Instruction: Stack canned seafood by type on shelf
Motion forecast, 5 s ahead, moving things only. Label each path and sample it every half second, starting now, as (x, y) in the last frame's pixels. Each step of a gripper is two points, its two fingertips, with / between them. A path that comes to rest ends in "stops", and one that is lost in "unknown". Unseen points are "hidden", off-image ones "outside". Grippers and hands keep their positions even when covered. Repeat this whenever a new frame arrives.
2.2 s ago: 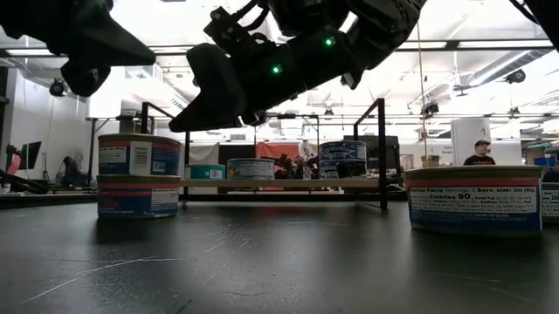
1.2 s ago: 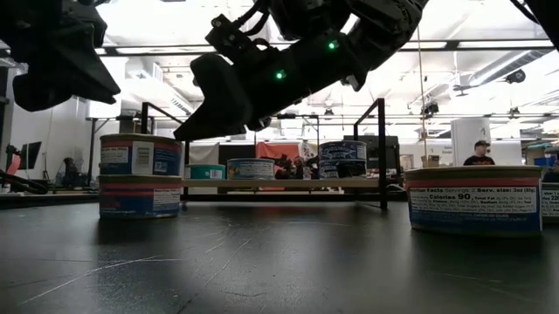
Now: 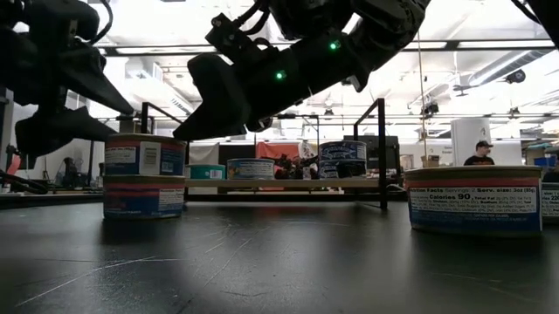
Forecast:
blue and pink seafood can: (145, 155) (127, 171) (109, 186) (94, 199) (96, 199) (97, 199) (91, 199) (83, 199) (80, 199) (79, 184) (86, 174)
left gripper: (134, 112)/(120, 136) (131, 108)/(119, 135) (128, 105)/(118, 134) (114, 108)/(107, 131) (72, 144)/(67, 142) (58, 170)/(51, 171) (55, 169)/(48, 170) (53, 170)/(47, 171) (57, 169)/(50, 170) (47, 192)/(41, 196) (57, 192)/(52, 200)
right gripper: (173, 134)/(177, 140) (179, 146)/(183, 151) (185, 157)/(189, 162) (190, 167)/(195, 173) (189, 167)/(194, 175) (178, 151)/(183, 160) (166, 137)/(174, 149) (156, 136)/(171, 155) (145, 127)/(171, 158) (128, 130)/(160, 168) (104, 123)/(142, 165)

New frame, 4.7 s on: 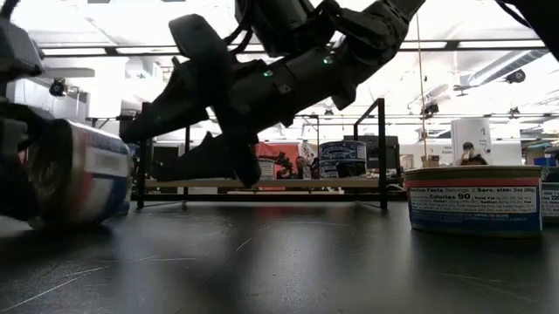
blue and pink seafood can: (79, 174) (91, 174) (94, 174) (91, 174) (168, 173) (236, 114) (255, 100) (259, 84) (250, 61) (250, 38) (248, 33)
left gripper: (38, 208)/(33, 213) (70, 181)/(64, 192) (94, 174)/(87, 181) (94, 171)/(87, 178) (98, 114)/(92, 121) (128, 78)/(121, 83) (163, 37)/(160, 44) (187, 8)/(188, 13) (192, 0)/(197, 2) (196, 0)/(202, 21) (208, 0)/(217, 46)
right gripper: (121, 137)/(152, 174) (93, 113)/(135, 159) (93, 145)/(140, 167) (101, 163)/(141, 176) (182, 159)/(216, 167) (254, 92)/(269, 120) (275, 71)/(288, 109) (279, 52)/(292, 96) (269, 34)/(274, 78) (271, 18)/(262, 60) (269, 13)/(259, 54)

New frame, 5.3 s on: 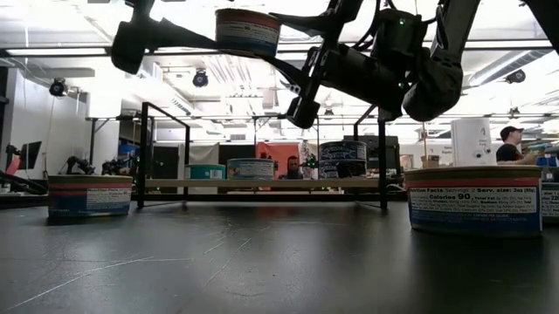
blue and pink seafood can: (247, 33) (247, 31) (247, 30) (247, 28) (246, 26) (241, 15) (238, 11) (238, 20) (238, 22) (221, 19) (195, 61)
left gripper: (218, 0)/(230, 49) (237, 5)/(238, 48) (237, 3)/(238, 47) (237, 1)/(238, 45) (237, 0)/(237, 43) (232, 0)/(233, 42) (228, 0)/(230, 46) (227, 0)/(228, 45) (227, 0)/(231, 41) (211, 0)/(217, 32) (185, 42)/(192, 70)
right gripper: (268, 13)/(259, 55) (266, 12)/(254, 50) (267, 11)/(253, 48) (267, 10)/(252, 45) (266, 7)/(250, 42) (263, 1)/(247, 32) (264, 1)/(246, 29) (262, 1)/(243, 40) (262, 0)/(242, 45) (268, 0)/(246, 42) (284, 0)/(258, 16)

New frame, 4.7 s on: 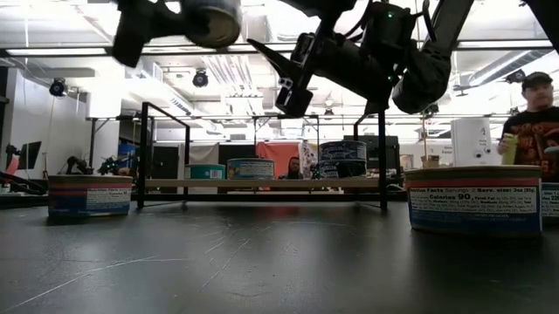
blue and pink seafood can: (211, 18) (183, 89) (195, 101) (202, 81) (210, 61) (215, 48) (225, 62) (234, 69) (219, 71) (194, 92) (184, 121)
left gripper: (201, 0)/(208, 27) (175, 70)/(182, 99) (185, 78)/(192, 112) (191, 64)/(198, 90) (196, 50)/(205, 67) (200, 41)/(209, 54) (207, 54)/(214, 67) (210, 52)/(211, 59) (157, 9)/(145, 10) (141, 0)/(131, 0) (148, 1)/(149, 7)
right gripper: (271, 0)/(247, 39) (293, 0)/(265, 0) (280, 24)/(276, 53) (263, 29)/(265, 45) (246, 34)/(255, 38) (229, 39)/(245, 33) (234, 51)/(250, 43) (241, 62)/(255, 49) (226, 67)/(242, 53) (198, 91)/(216, 76) (182, 128)/(199, 108)

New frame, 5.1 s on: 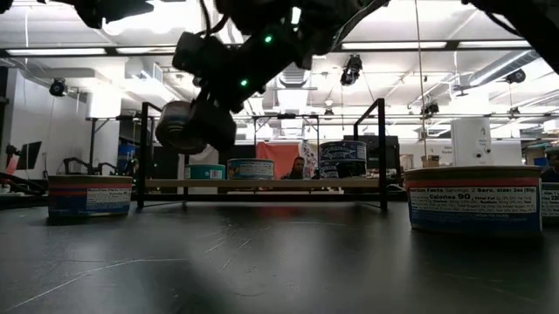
blue and pink seafood can: (183, 127) (187, 137) (190, 145) (190, 150) (189, 153) (189, 154) (188, 159) (191, 166) stops
left gripper: (150, 2)/(154, 9) (153, 1)/(152, 10) (155, 0)/(150, 10) (156, 0)/(151, 10) (157, 0)/(151, 11) (157, 1)/(152, 11) (157, 1)/(152, 11) (157, 2)/(153, 13) (157, 7)/(159, 21) (162, 39)/(168, 54) (173, 99)/(174, 108)
right gripper: (180, 135)/(197, 115) (184, 144)/(197, 124) (187, 151)/(197, 131) (186, 156)/(197, 135) (185, 160)/(197, 138) (184, 161)/(197, 138) (179, 167)/(200, 142) (188, 157)/(204, 145) (200, 124)/(209, 120) (222, 83)/(228, 84) (240, 60)/(245, 63)

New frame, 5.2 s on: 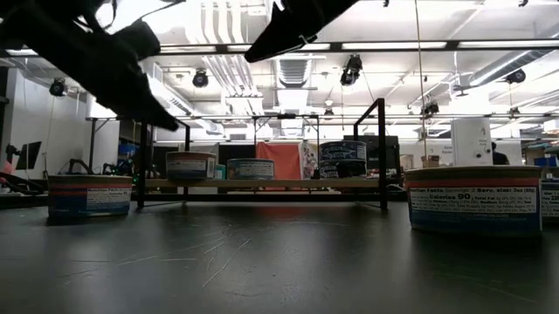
left gripper: (177, 125)/(175, 130) (180, 137)/(177, 141) (183, 150)/(179, 153) (186, 154)/(183, 156) (190, 146)/(187, 148) (193, 105)/(190, 108) (191, 89)/(187, 93) (191, 92)/(188, 96) (191, 92)/(188, 97) (198, 87)/(195, 92) (205, 81)/(202, 87)
right gripper: (245, 57)/(249, 61) (253, 61)/(258, 66) (262, 65)/(266, 70) (270, 71)/(274, 75) (275, 77)/(280, 81) (327, 113)/(332, 113) (370, 118)/(377, 115) (370, 120)/(377, 118) (370, 121)/(377, 119) (372, 115)/(378, 115) (373, 109)/(380, 111)

